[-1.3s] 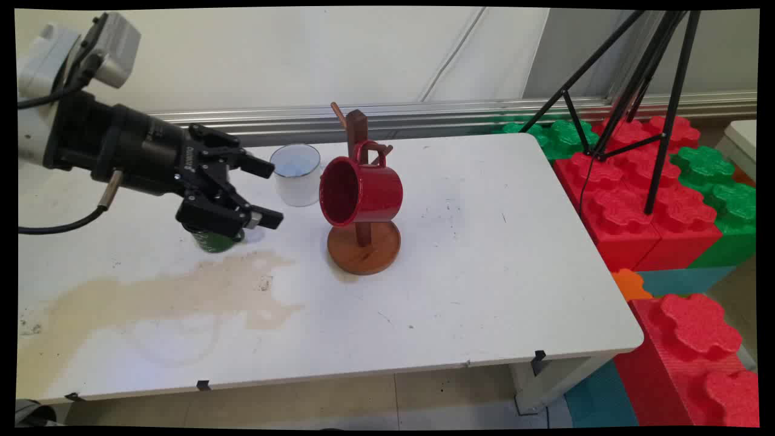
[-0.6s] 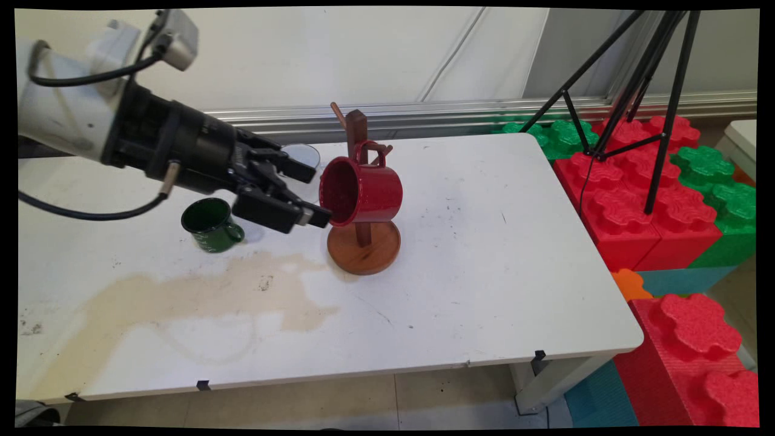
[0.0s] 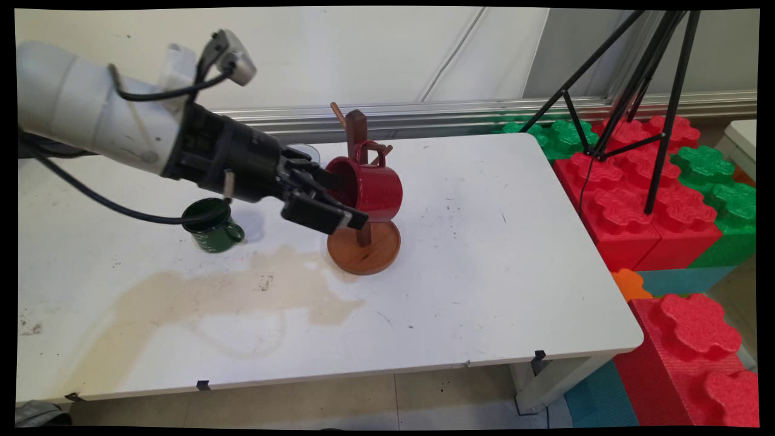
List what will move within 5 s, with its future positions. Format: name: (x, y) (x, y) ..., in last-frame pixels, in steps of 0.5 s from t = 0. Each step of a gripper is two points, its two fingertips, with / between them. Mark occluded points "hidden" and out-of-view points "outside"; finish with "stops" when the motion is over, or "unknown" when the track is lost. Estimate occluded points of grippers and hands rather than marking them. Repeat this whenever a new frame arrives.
red mug: (361, 190) (361, 190) (361, 190) (360, 183) (364, 182) (370, 183) (359, 190) (325, 204) (287, 214) (261, 206) (266, 206)
robot gripper: (366, 222)/(344, 183) (388, 219)/(365, 189) (395, 215)/(372, 193) (382, 205)/(373, 195) (381, 206)/(375, 199) (384, 210)/(378, 203) (370, 220)/(365, 212) (331, 235)/(326, 227) (286, 245)/(283, 237) (258, 237)/(257, 229) (261, 234)/(261, 227)

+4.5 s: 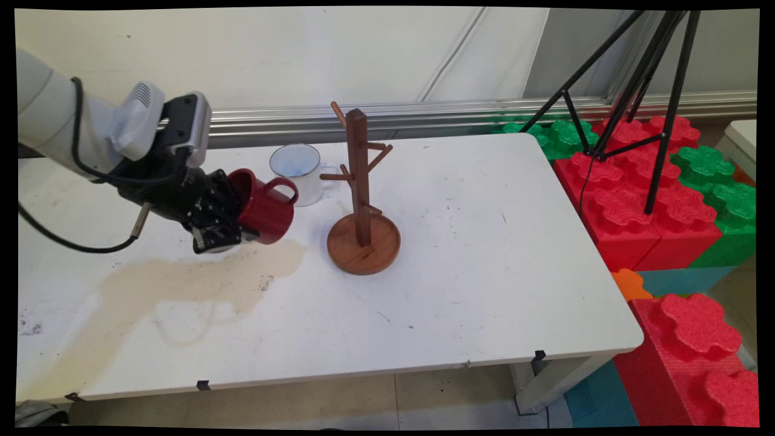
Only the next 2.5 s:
red mug: (259, 206) (266, 206) (272, 215) (277, 225) (277, 235) (274, 242)
robot gripper: (257, 236)/(256, 229) (261, 234)/(261, 227) (265, 241)/(265, 233) (269, 248)/(269, 241) (269, 257)/(269, 249) (264, 276)/(269, 250)

